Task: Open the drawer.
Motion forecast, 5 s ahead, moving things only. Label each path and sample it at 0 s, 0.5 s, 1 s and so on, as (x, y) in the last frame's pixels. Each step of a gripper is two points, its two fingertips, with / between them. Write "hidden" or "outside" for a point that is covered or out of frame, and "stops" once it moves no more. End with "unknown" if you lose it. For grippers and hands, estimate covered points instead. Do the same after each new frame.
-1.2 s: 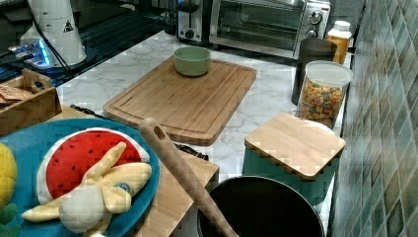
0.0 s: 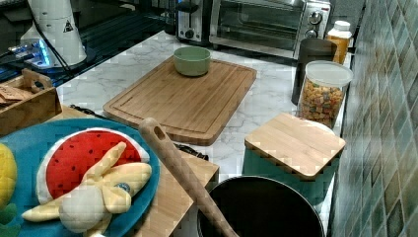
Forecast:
wooden drawer with black handle: (97, 177) (97, 177) (97, 177) (97, 177) (97, 177) (97, 177) (97, 177) (97, 177) (107, 166) (119, 154) (132, 141)
black robot gripper: outside outside (143, 72)/(192, 62) (141, 83)/(188, 72) (136, 101)/(181, 90) (132, 119)/(174, 107) (129, 131)/(169, 121) (127, 142)/(165, 135) (138, 135)/(176, 131) (152, 123)/(189, 122) (167, 111)/(203, 113)

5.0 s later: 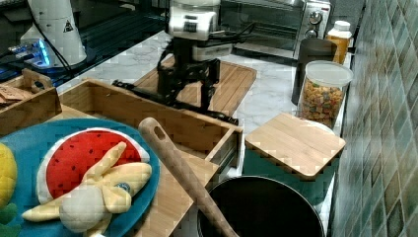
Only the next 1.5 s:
wooden drawer with black handle: (132, 141) (154, 119) (159, 115) (159, 115)
black robot gripper: (167, 111)/(203, 113) (188, 93)/(218, 96) (192, 89)/(222, 92) (193, 89)/(222, 92)

